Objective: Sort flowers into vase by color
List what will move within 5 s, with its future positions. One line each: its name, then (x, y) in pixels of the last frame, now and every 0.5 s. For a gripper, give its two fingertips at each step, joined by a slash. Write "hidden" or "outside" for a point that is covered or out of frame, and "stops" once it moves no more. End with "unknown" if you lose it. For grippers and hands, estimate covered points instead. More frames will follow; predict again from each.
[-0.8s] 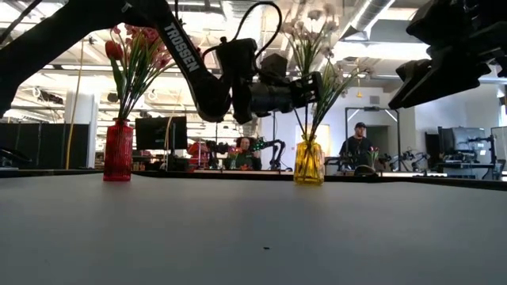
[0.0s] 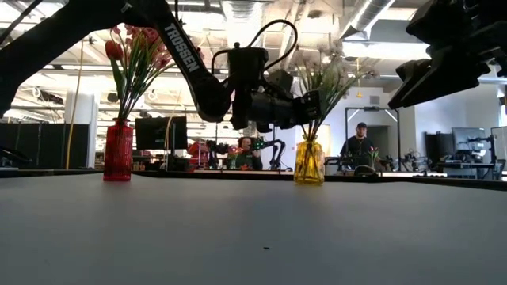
robot's left gripper: (311, 115)/(315, 114) (310, 118)/(317, 117) (310, 122)/(317, 121) (306, 119)/(315, 118) (302, 119)/(317, 118) (300, 119)/(315, 119) (300, 99)/(314, 100) (297, 53)/(307, 53) (237, 43)/(240, 37) (175, 42)/(175, 33) (143, 45)/(139, 35)
robot's right gripper: (401, 105)/(390, 107) (401, 105)/(390, 107) (401, 105)/(390, 107) (401, 104)/(389, 107) (401, 104)/(389, 107) (400, 103)/(388, 106) (391, 94)/(380, 97) (370, 56)/(362, 64) (335, 67)/(330, 78) (323, 56)/(319, 65) (366, 34)/(360, 44)

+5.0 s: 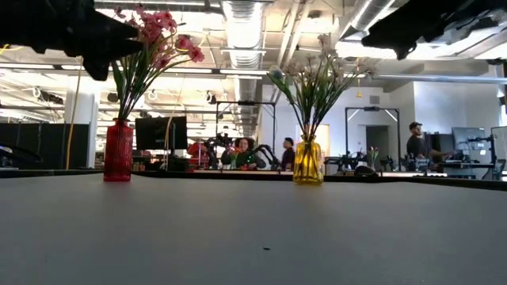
robot's left gripper: (143, 45)/(139, 35) (132, 79)/(128, 69) (125, 74)/(117, 63) stops
robot's right gripper: (366, 34)/(360, 44) (375, 58)/(369, 68) (387, 82)/(382, 87) (389, 89)/(389, 90) (383, 112)/(382, 114) (381, 115)/(380, 116) stops

